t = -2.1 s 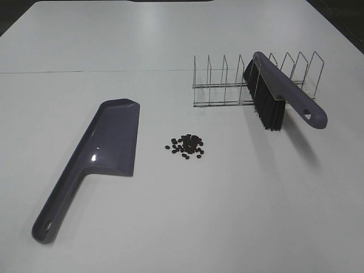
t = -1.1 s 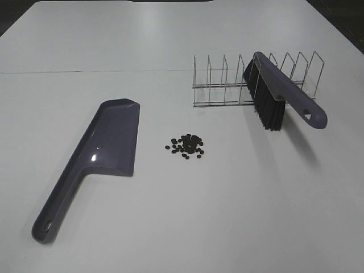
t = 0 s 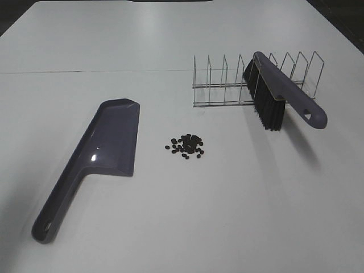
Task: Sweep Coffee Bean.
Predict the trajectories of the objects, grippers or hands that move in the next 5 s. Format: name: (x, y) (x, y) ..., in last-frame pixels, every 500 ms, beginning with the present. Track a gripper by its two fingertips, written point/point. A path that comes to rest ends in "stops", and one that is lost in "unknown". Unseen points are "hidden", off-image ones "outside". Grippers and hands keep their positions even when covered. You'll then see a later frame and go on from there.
purple-grey dustpan: (96, 159) (96, 159) (96, 159) (96, 159) (95, 159) (95, 159) (91, 153) (84, 140) (79, 137) (70, 138) (56, 135)
left gripper: outside (1, 176)/(41, 179) (20, 196)/(71, 198) (34, 200)/(83, 203) (40, 198)/(85, 203) (48, 195)/(76, 200) (47, 189)/(68, 193) (37, 177)/(59, 181) (30, 175)/(53, 179) (18, 174)/(42, 179) (4, 170)/(26, 175)

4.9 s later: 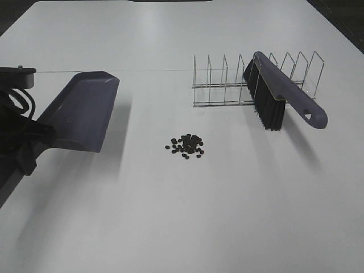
purple-grey dustpan: (57, 135) (47, 139) (45, 140) (46, 138) (48, 138) (50, 138) (50, 139) (51, 140) (51, 141) (50, 145) (44, 167)
purple hand brush with black bristles: (280, 93) (280, 93) (280, 93) (280, 93) (280, 93) (280, 93) (280, 93) (280, 93) (288, 85) (308, 43) (335, 64)
left gripper: (5, 170)/(28, 175) (0, 173)/(14, 178) (0, 172)/(11, 178) (0, 170)/(13, 175) (0, 170)/(15, 175) (0, 170)/(19, 176) (0, 170)/(19, 176) (0, 170)/(19, 176) (0, 170)/(18, 177) (0, 173)/(15, 180) (0, 197)/(5, 205)
right gripper: outside outside outside outside (331, 72)/(357, 68) (282, 61)/(326, 57) (260, 74)/(295, 69) (259, 85)/(286, 80) (270, 82)/(289, 76) (291, 44)/(309, 35) (319, 60)/(340, 52)

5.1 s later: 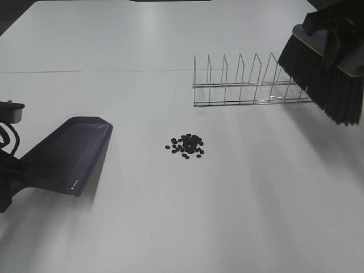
purple-grey dustpan: (42, 173) (63, 164) (89, 162) (99, 164) (103, 166) (104, 169) (105, 169) (105, 169) (93, 158) (52, 142) (37, 158)
purple hand brush with black bristles: (342, 74) (345, 118) (314, 131) (257, 148) (204, 161) (168, 160) (149, 146) (153, 124) (182, 108) (237, 103) (309, 145)
dark coffee beans: (187, 146) (187, 146) (187, 146) (186, 146) (185, 146) hidden (121, 158) (118, 158) (104, 148) (57, 131) (43, 147)
left gripper: (0, 205)/(2, 213) (13, 193)/(26, 201) (36, 191)/(54, 199) (48, 193)/(66, 202) (52, 196)/(70, 206) (54, 200)/(73, 210) (56, 201)/(75, 211) (56, 201)/(75, 210) (44, 190)/(63, 199) (3, 179)/(20, 185) (0, 202)/(7, 206)
right gripper: (326, 69)/(349, 61) (328, 118)/(350, 111) (292, 131)/(312, 125) (233, 146)/(253, 139) (181, 154)/(202, 147) (148, 149)/(170, 143) (132, 136)/(155, 130) (136, 117)/(158, 110) (163, 107)/(184, 98) (208, 100)/(234, 90) (286, 146)/(310, 137)

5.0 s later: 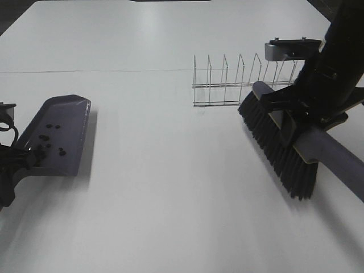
purple-grey dustpan: (37, 158) (38, 156) (38, 156) (38, 156) (39, 156) (39, 155) (55, 150) (74, 144) (94, 137) (97, 135) (100, 134)
purple hand brush with black bristles: (309, 145) (321, 127) (312, 110) (303, 99) (298, 96) (293, 94) stops
dark coffee beans: (43, 147) (44, 146) (44, 145) (44, 145) (45, 145) (45, 145) (59, 141) (76, 136) (93, 130) (97, 131) (100, 131)
left gripper: (0, 202)/(7, 206) (0, 201)/(7, 205) (0, 200)/(8, 204) (0, 200)/(8, 204) (0, 199)/(9, 204) (0, 199)/(10, 204) (16, 191)/(30, 195) (37, 182)/(54, 185) (57, 172)/(78, 175) (61, 171)/(88, 170) (56, 159)/(93, 157)
right gripper: (286, 146)/(310, 137) (304, 129)/(326, 121) (297, 111)/(317, 104) (288, 99)/(308, 93) (284, 95)/(305, 90) (280, 91)/(302, 87) outside outside outside outside outside

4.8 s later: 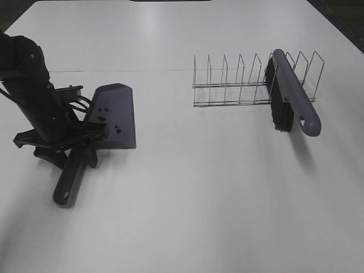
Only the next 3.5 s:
left gripper: (64, 169)/(93, 168) (44, 143)/(91, 142) (6, 105)/(46, 105) outside outside outside outside outside

